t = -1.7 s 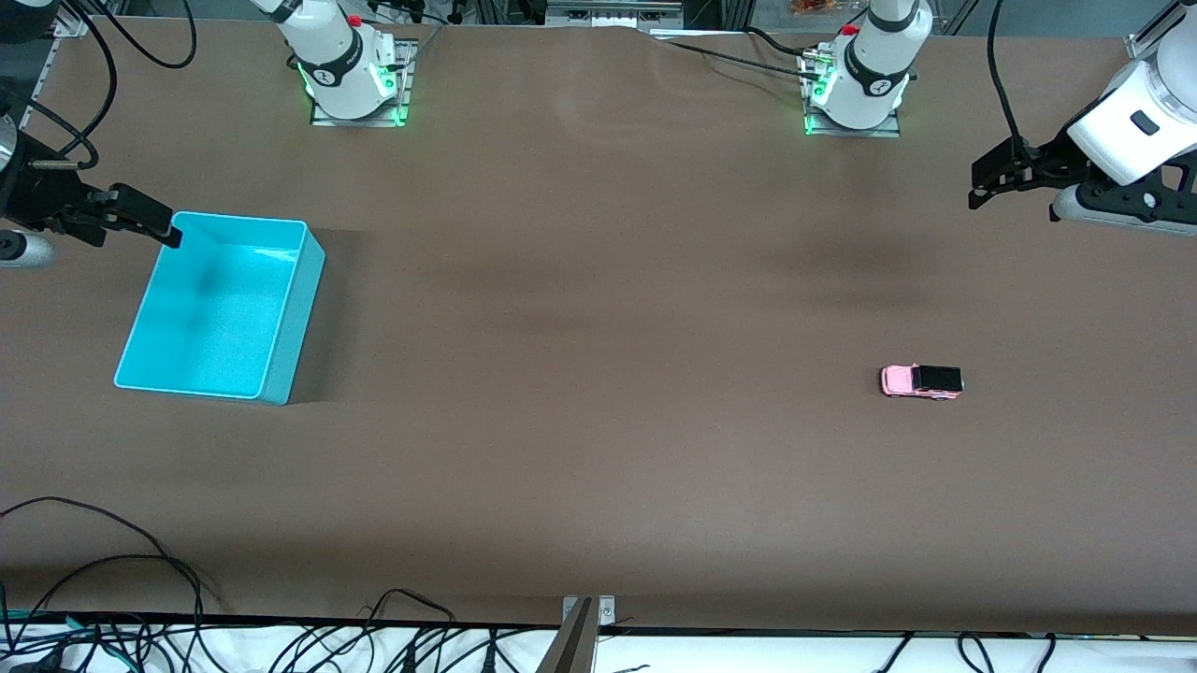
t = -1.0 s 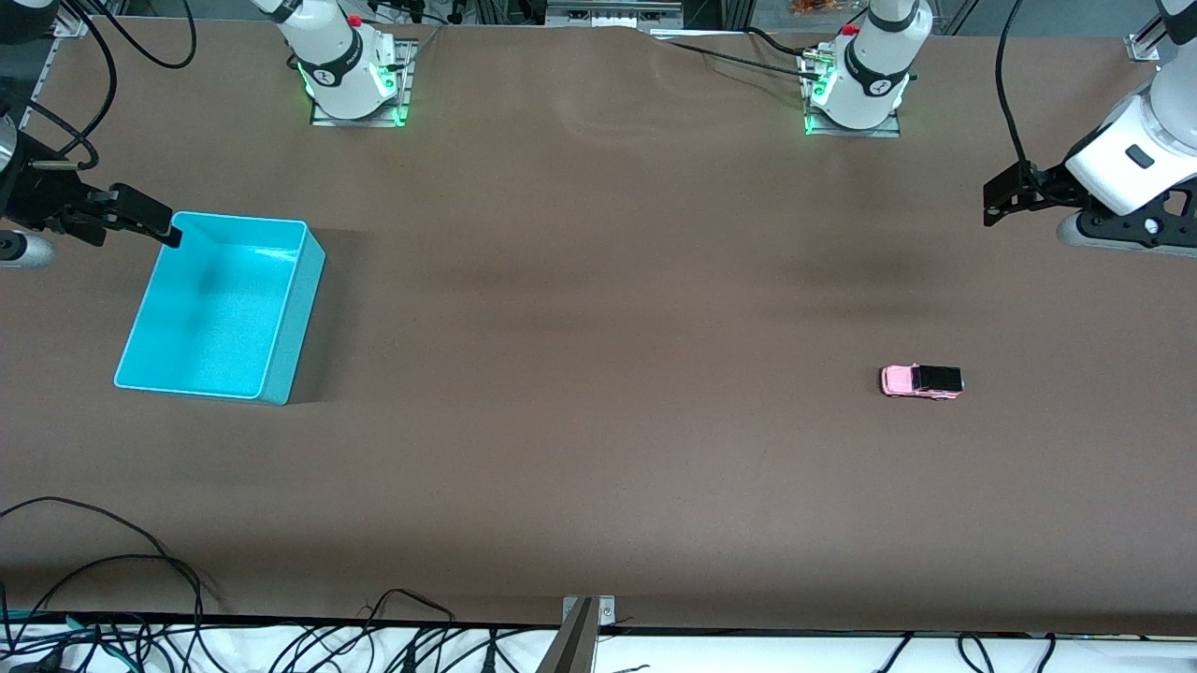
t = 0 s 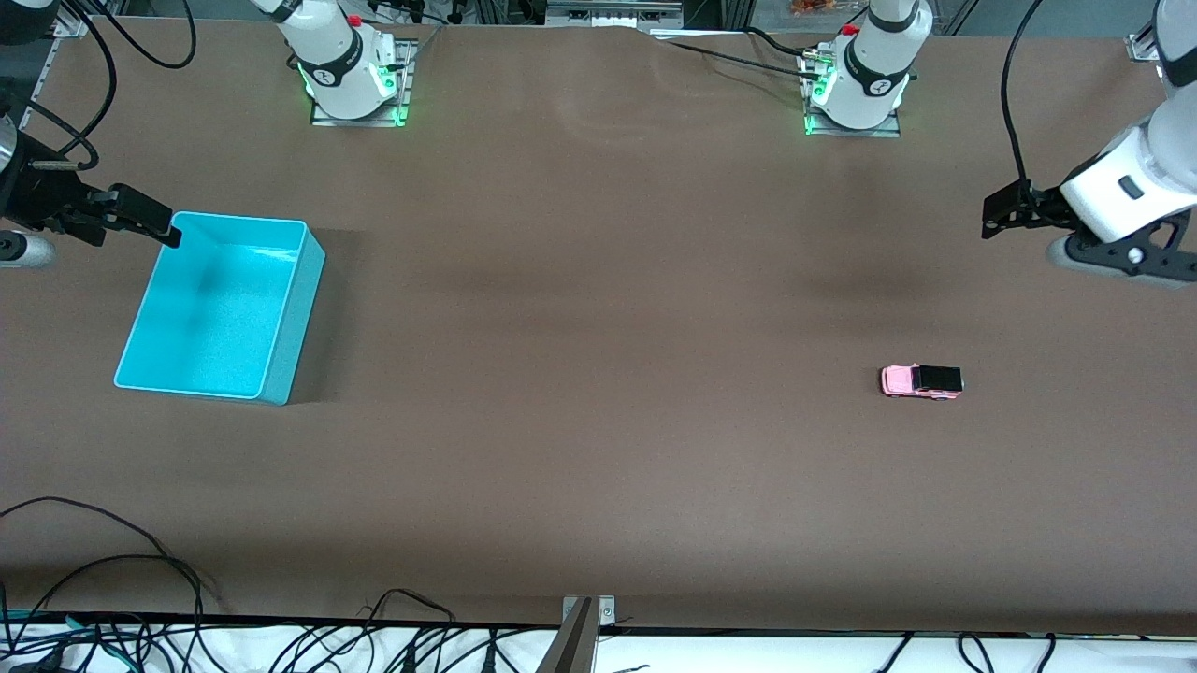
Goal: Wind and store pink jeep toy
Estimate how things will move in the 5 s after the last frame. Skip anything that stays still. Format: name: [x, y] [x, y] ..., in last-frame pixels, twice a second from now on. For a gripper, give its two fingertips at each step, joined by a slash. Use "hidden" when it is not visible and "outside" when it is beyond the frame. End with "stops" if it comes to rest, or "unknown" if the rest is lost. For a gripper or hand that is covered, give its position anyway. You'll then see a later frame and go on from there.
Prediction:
pink toy jeep: [922, 381] [922, 381] [922, 381] [922, 381] [922, 381] [922, 381] [922, 381] [933, 380] [983, 374] [1030, 363] [1047, 357]
robot's left gripper: [988, 231]/[1061, 245] [1010, 288]/[1064, 332] [990, 338]/[1019, 391] [955, 355]/[974, 405] [935, 358]/[946, 406] [926, 359]/[936, 404] [923, 370]/[927, 396] [931, 370]/[936, 395] [987, 363]/[993, 388] [1037, 353]/[1044, 378] [1053, 346]/[1061, 370]

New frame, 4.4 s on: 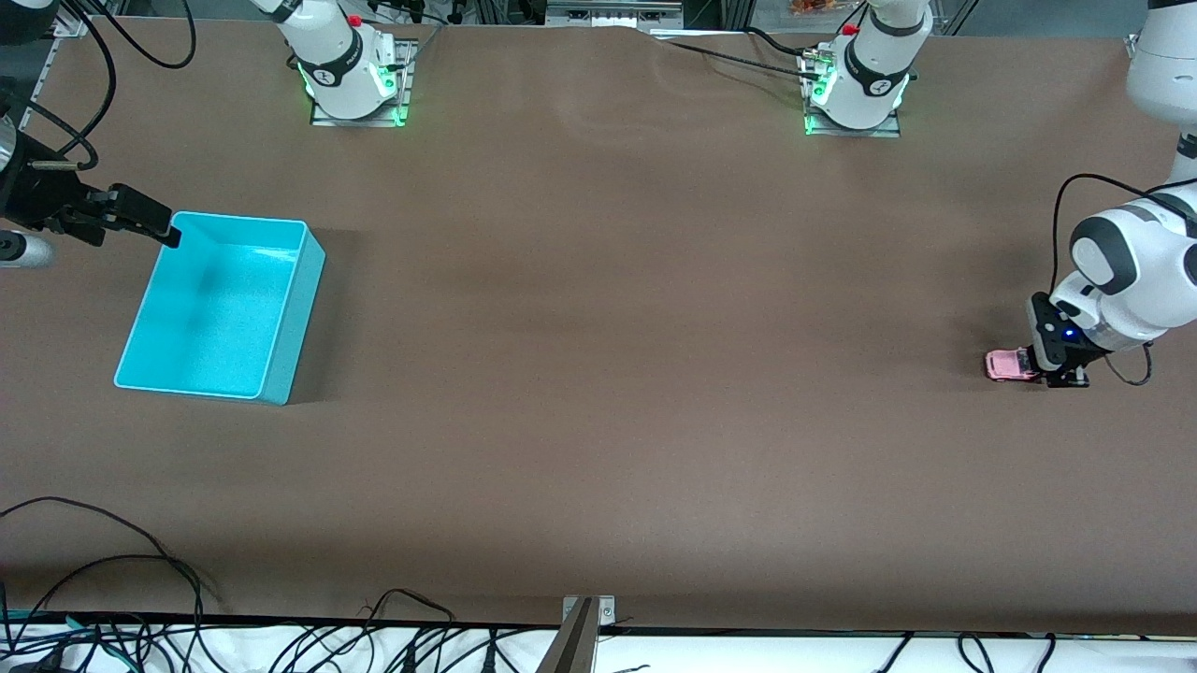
pink toy jeep: [1027, 365] [1044, 358] [1055, 353] [1055, 351] [1031, 350] [973, 350] [862, 354] [709, 360] [530, 363] [382, 366] [329, 366]
robot's left gripper: [1030, 355]/[1036, 380] [1053, 346]/[1060, 370] [1061, 342]/[1068, 366] [1054, 332]/[1062, 363] [1084, 328]/[1094, 376] [1089, 353]/[1113, 405] [1051, 367]/[1088, 418] [1049, 370]/[1093, 422] [1048, 351]/[1096, 401] [1036, 340]/[1089, 385] [997, 320]/[1057, 356]

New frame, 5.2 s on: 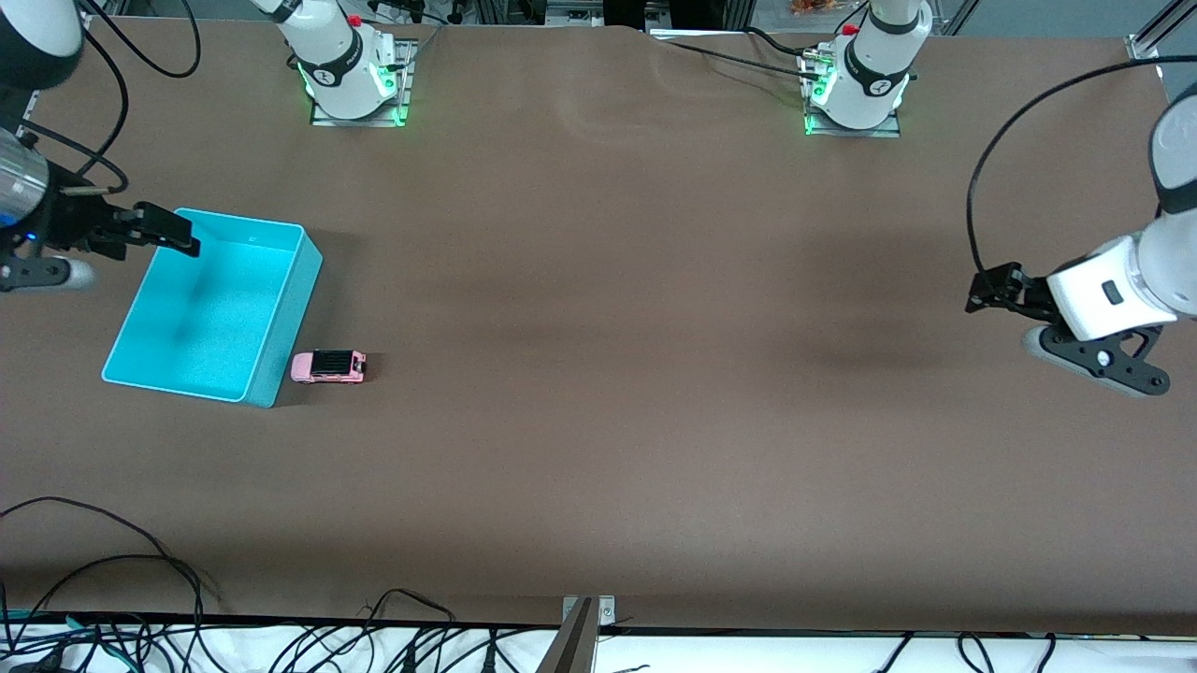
pink toy jeep: [329, 366] [329, 366] [329, 366] [329, 366] [329, 366] [331, 370] [303, 357] [223, 308] [222, 294] [239, 291] [246, 287]
robot's left gripper: [972, 304]/[1037, 332] [943, 270]/[1014, 290] [978, 262]/[1053, 276] [957, 244]/[1027, 256] [958, 246]/[1029, 257] [1016, 237]/[1093, 244] stops
robot's right gripper: [127, 254]/[195, 250] [197, 313]/[254, 279] [262, 378]/[289, 327] [301, 398]/[311, 347] [320, 389]/[326, 341] [330, 381]/[332, 355] [312, 375]/[315, 347] [199, 318]/[207, 289] [211, 307]/[221, 281] [232, 301]/[241, 277] [229, 309]/[247, 264]

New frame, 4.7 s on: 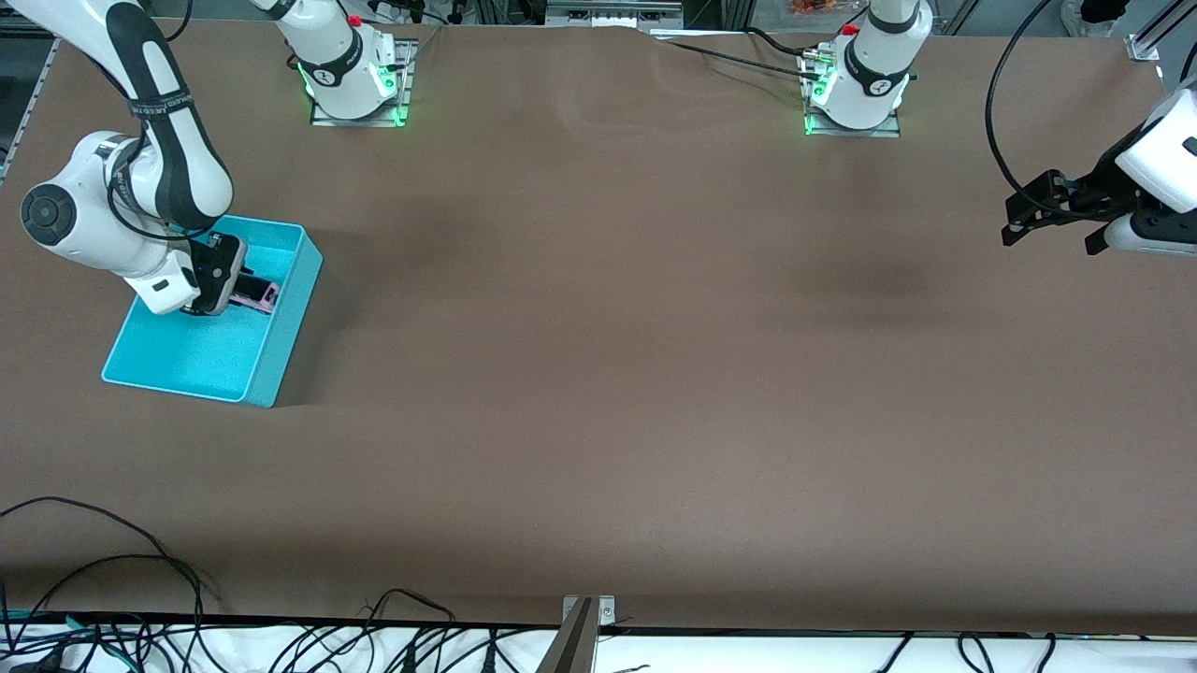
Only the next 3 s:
robot's right gripper: [235, 302]/[246, 273] [218, 314]/[236, 267] [164, 317]/[201, 269] [106, 274]/[171, 252] [67, 245]/[137, 246] [61, 192]/[132, 203] [75, 183]/[145, 194]

